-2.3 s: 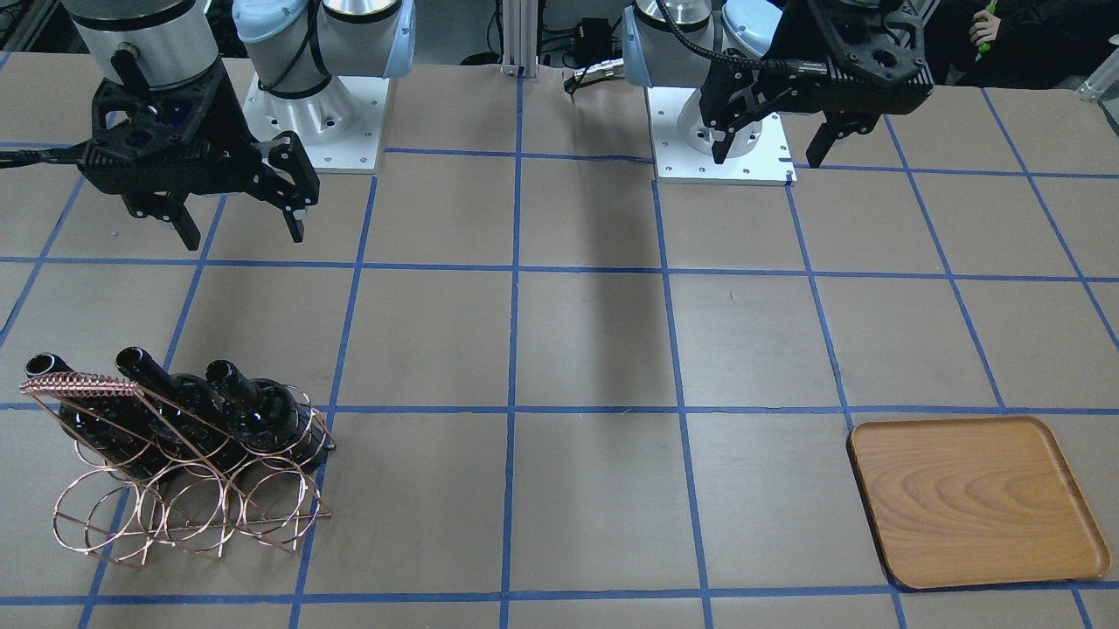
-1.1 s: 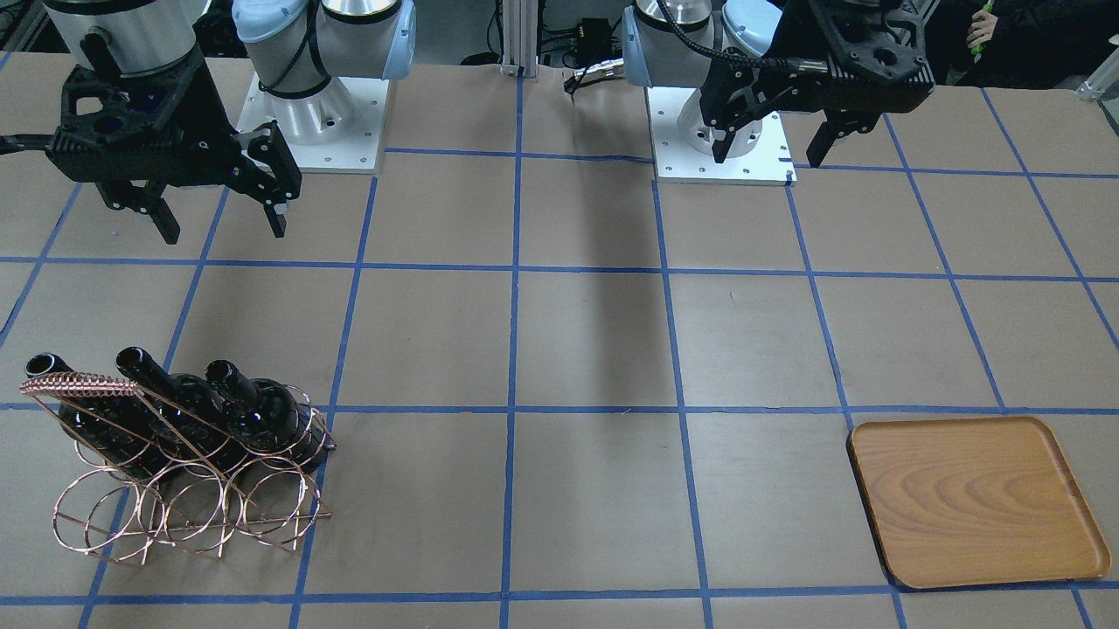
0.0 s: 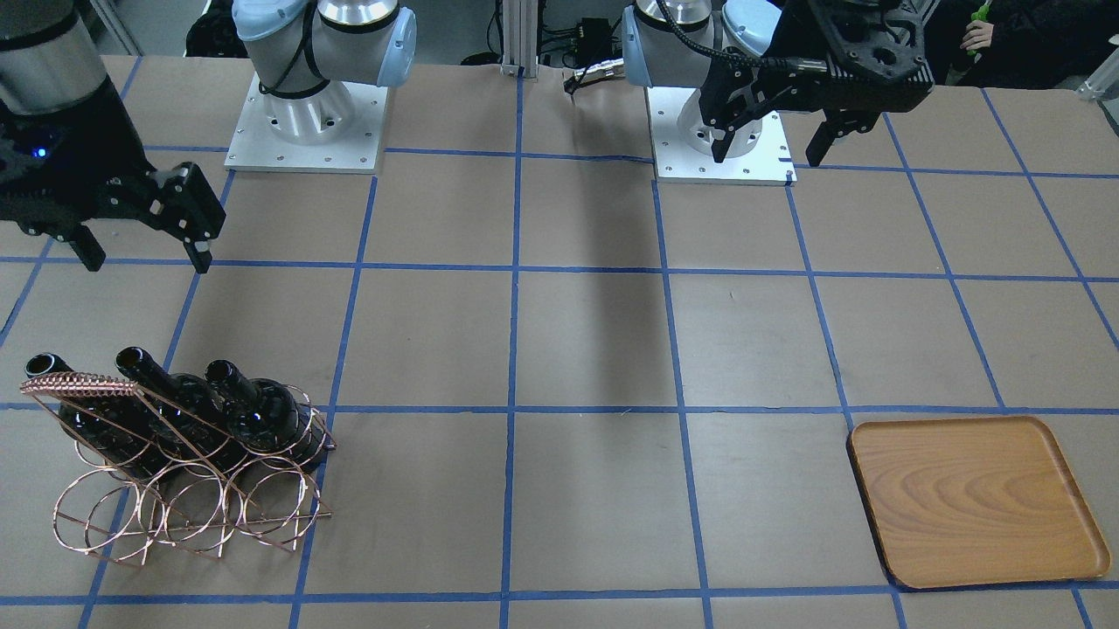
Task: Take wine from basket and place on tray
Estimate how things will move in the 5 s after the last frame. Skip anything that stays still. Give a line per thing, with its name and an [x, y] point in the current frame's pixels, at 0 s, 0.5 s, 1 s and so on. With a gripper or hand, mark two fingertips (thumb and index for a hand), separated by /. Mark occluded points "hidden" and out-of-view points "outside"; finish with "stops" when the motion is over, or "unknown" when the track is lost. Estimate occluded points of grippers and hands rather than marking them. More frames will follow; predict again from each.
human hand: [981, 23]/[965, 31] [982, 24]/[967, 33] [984, 25]/[968, 34] [987, 26]/[971, 35] [992, 24]/[975, 34] [999, 25]/[982, 35] [1013, 36]/[996, 47] [1026, 46]/[1010, 58] [1039, 56]/[1023, 68] stops
robot's right gripper: [204, 265]/[104, 263] [196, 334]/[97, 340] [202, 363]/[113, 374] [203, 369]/[122, 381] [207, 364]/[133, 380] [202, 359]/[136, 373] [194, 360]/[150, 369] [188, 363]/[150, 371] [197, 360]/[123, 376] [187, 368]/[136, 378] [183, 370]/[132, 380]

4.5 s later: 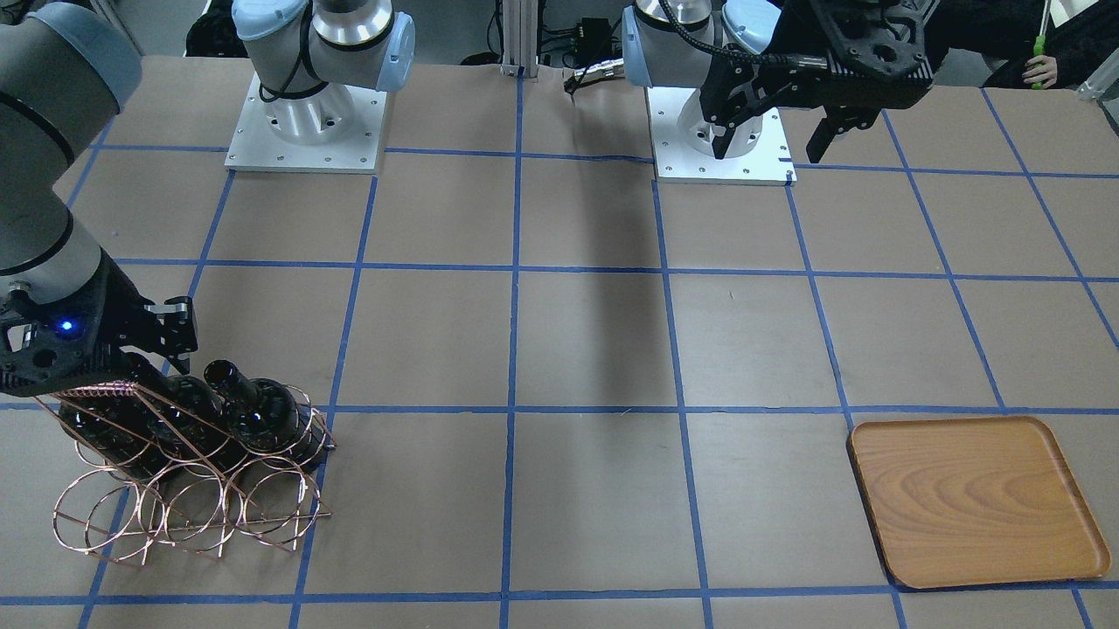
dark wine bottle: [184, 412] [184, 412] [184, 412] [183, 411] [179, 406] [174, 400] [167, 380] [153, 331] [187, 294] [271, 286] [379, 299]
robot's right gripper: [187, 368]/[135, 378] [183, 371]/[132, 381] [181, 375]/[143, 383] [175, 378]/[137, 385] [172, 379]/[140, 386] [157, 376]/[123, 383] [134, 347]/[98, 354] [125, 274]/[87, 280] [137, 220]/[99, 226] [253, 201]/[217, 205] [399, 211]/[366, 215]

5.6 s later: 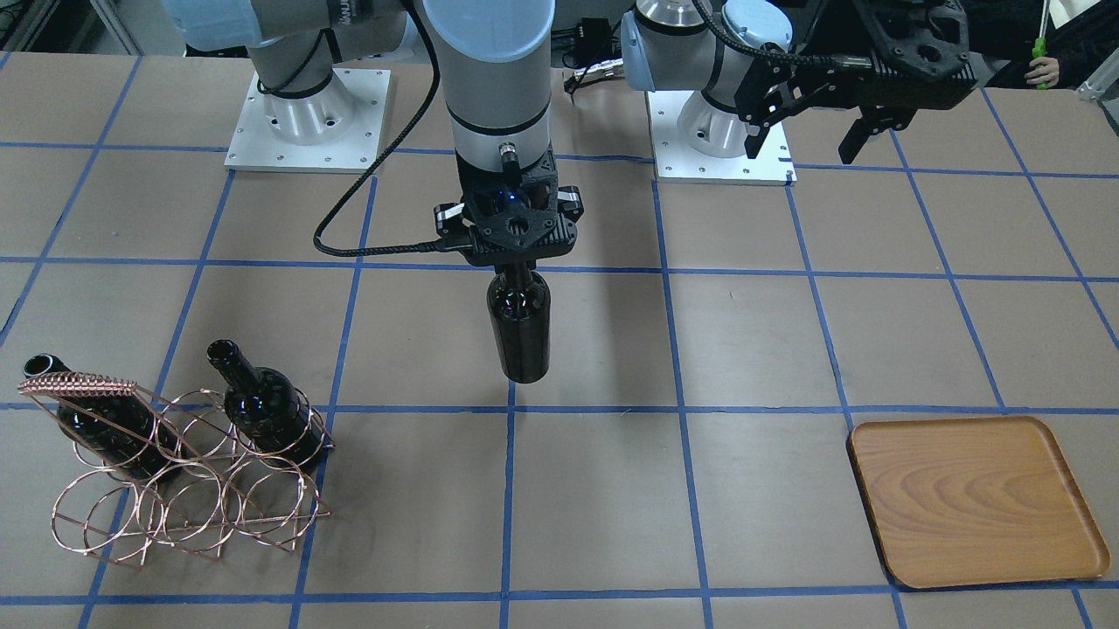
dark wine bottle: [518, 316] [523, 328] [529, 340] [535, 349] [544, 355] stops
robot's left gripper: [838, 161]/[751, 157] [864, 168]/[777, 162] [869, 169]/[782, 162] [867, 168]/[780, 161] [865, 168]/[778, 160] [863, 167]/[776, 159] [819, 173]/[734, 163] [702, 208]/[618, 198] [617, 267]/[536, 263] [577, 306]/[500, 307] [576, 307]/[503, 309]
robot's right gripper: [526, 261]/[497, 265] [545, 290]/[518, 295] [544, 297]/[518, 301] [543, 300]/[517, 304] [551, 307]/[524, 311] [566, 286]/[505, 295] [482, 285]/[393, 287] [298, 307]/[198, 295] [284, 280]/[184, 272] [291, 266]/[192, 260] [317, 252]/[221, 250]

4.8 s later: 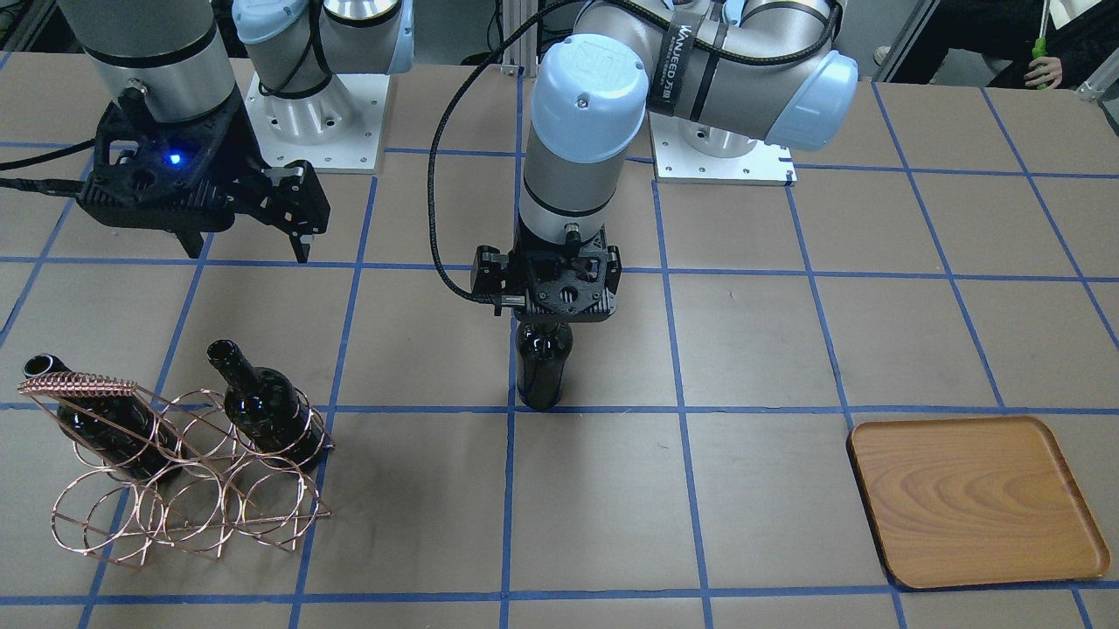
dark wine bottle: [544, 355] [544, 355] [544, 355] [544, 355] [549, 355] [557, 355] [604, 362] [741, 383] [874, 410] [953, 435] [986, 459]
human hand: [1042, 59]/[1028, 68] [1042, 59]/[1028, 68] [1042, 58]/[1028, 68] [1023, 33]/[1007, 41] [1004, 23]/[989, 31] [991, 30]/[975, 40] [983, 35]/[967, 45] outside outside outside outside
robot's left gripper: [575, 309]/[500, 310] [575, 310]/[506, 312] [575, 315]/[513, 317] [567, 322]/[526, 324] [563, 325]/[529, 327] [566, 325]/[540, 326] [615, 326]/[588, 328] [779, 356]/[752, 356] [964, 380]/[935, 379] [1054, 427]/[1025, 426] [1064, 438]/[1037, 437]
robot's right gripper: [301, 260]/[202, 255] [327, 245]/[234, 245] [331, 243]/[240, 243] stops

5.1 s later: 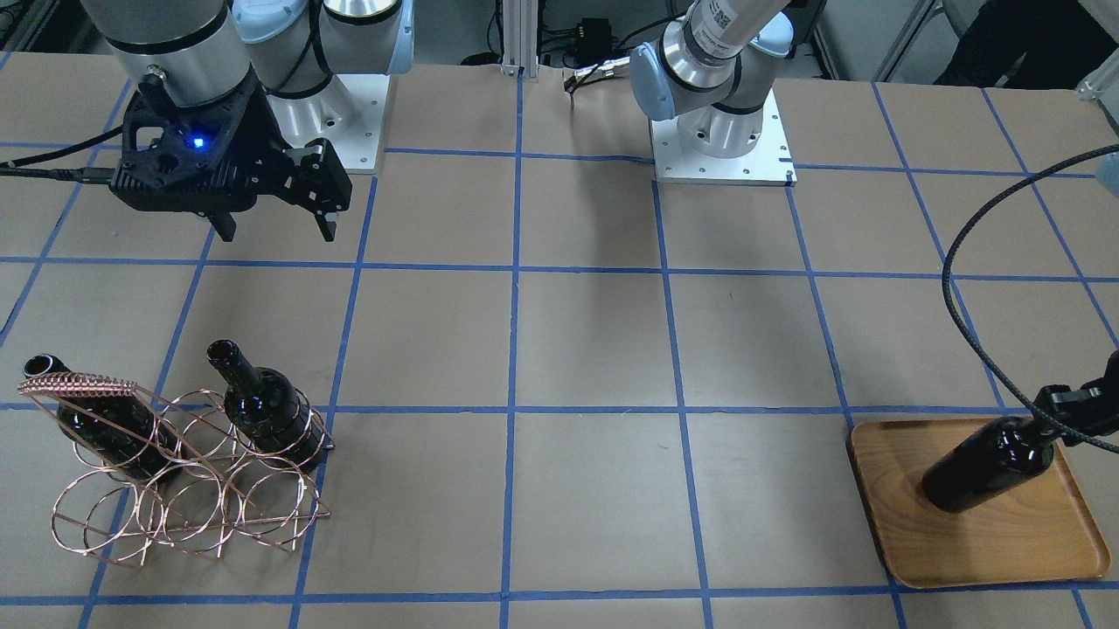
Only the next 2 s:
human hand: outside outside outside [1023, 50]/[1011, 64] [997, 42]/[985, 56]
robot's left gripper: [1063, 437]/[1035, 437] [1063, 434]/[1019, 433] [1102, 392]/[1021, 391] [1014, 281]/[917, 272] [808, 228]/[713, 217]

